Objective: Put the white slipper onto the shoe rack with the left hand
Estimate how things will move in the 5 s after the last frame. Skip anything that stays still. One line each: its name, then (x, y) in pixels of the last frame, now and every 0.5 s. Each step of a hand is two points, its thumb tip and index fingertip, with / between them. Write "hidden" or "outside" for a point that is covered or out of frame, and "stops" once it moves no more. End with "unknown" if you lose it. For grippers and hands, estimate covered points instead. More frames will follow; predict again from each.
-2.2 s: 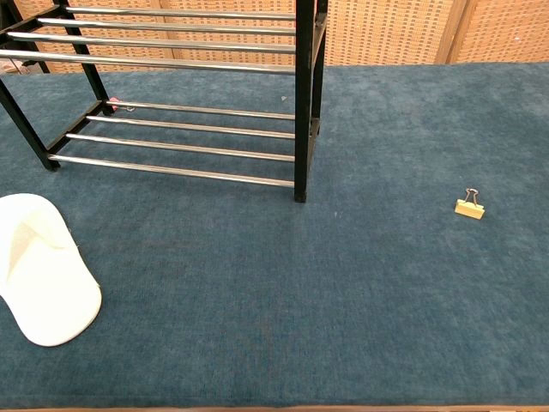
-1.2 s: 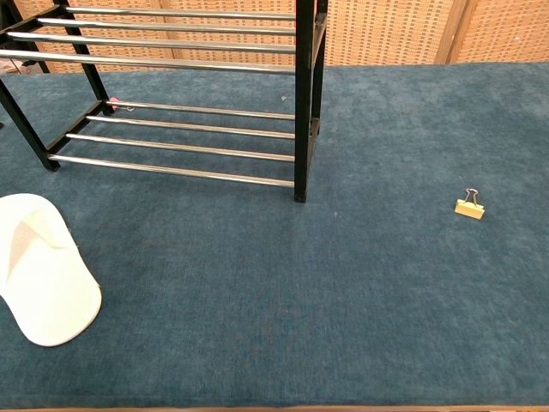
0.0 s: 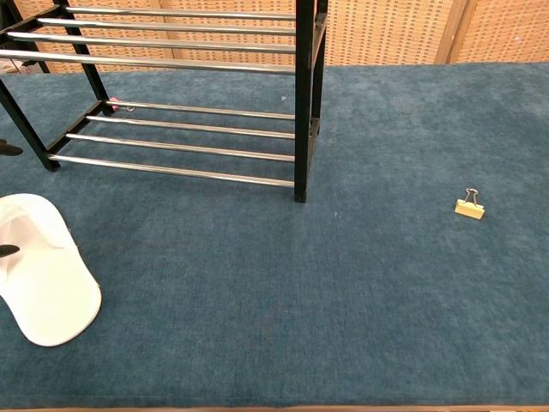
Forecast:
white slipper: (41, 269) (28, 274) (23, 276) (20, 275) (15, 246) (21, 216) (48, 199) (74, 199) (85, 206) (88, 202) (100, 193)
left robot hand: (20, 249)/(22, 152) (10, 247)/(18, 186) (13, 229)/(16, 216) (15, 217)/(20, 209) (11, 185)/(19, 177) (21, 156)/(32, 147) (59, 142)/(71, 133) (90, 145)/(101, 138) (104, 155)/(115, 148) (107, 150)/(119, 142) (120, 143)/(131, 138)

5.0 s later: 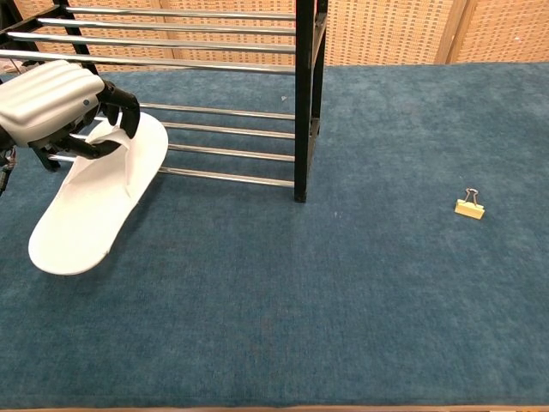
white slipper: (100, 193) (103, 192) (105, 186) (110, 179) (116, 172) (122, 164) (126, 158) (133, 153) (136, 148) stops
left robot hand: (120, 143)/(131, 138) (123, 146)/(133, 141) (126, 143)/(135, 139) (131, 138)/(140, 134) (138, 133)/(145, 130) (144, 127)/(151, 124) (149, 124)/(156, 121) (155, 118)/(162, 116) (158, 115)/(164, 113) (160, 116)/(169, 112) (157, 119)/(167, 112)

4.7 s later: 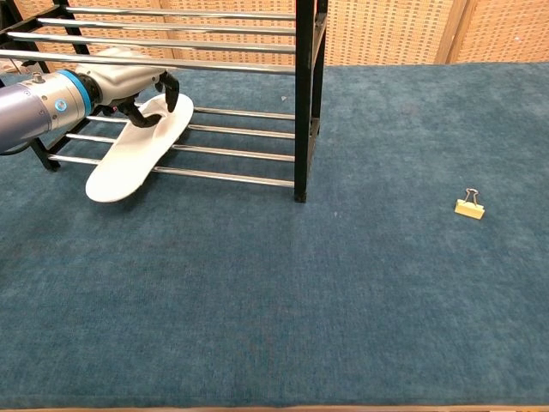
white slipper: (140, 147) (140, 149) (139, 152) (139, 152) (139, 152) (146, 153) (153, 154) stops
left robot hand: (160, 116)/(171, 112) (155, 122)/(165, 112) (147, 128)/(159, 114) (146, 128)/(160, 112) (148, 129)/(164, 111) (158, 133)/(175, 116) (168, 138)/(186, 122) (169, 139)/(188, 123) (168, 138)/(188, 123) (169, 140)/(190, 125) (174, 145)/(195, 129)

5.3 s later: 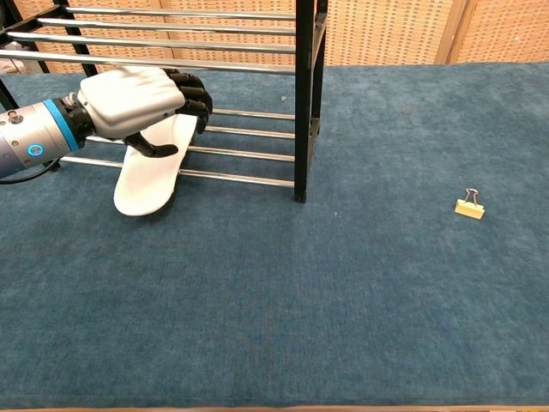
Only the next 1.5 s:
left robot hand: (178, 149)/(200, 133) (183, 167)/(205, 150) (150, 196)/(180, 156) (76, 226)/(130, 112)

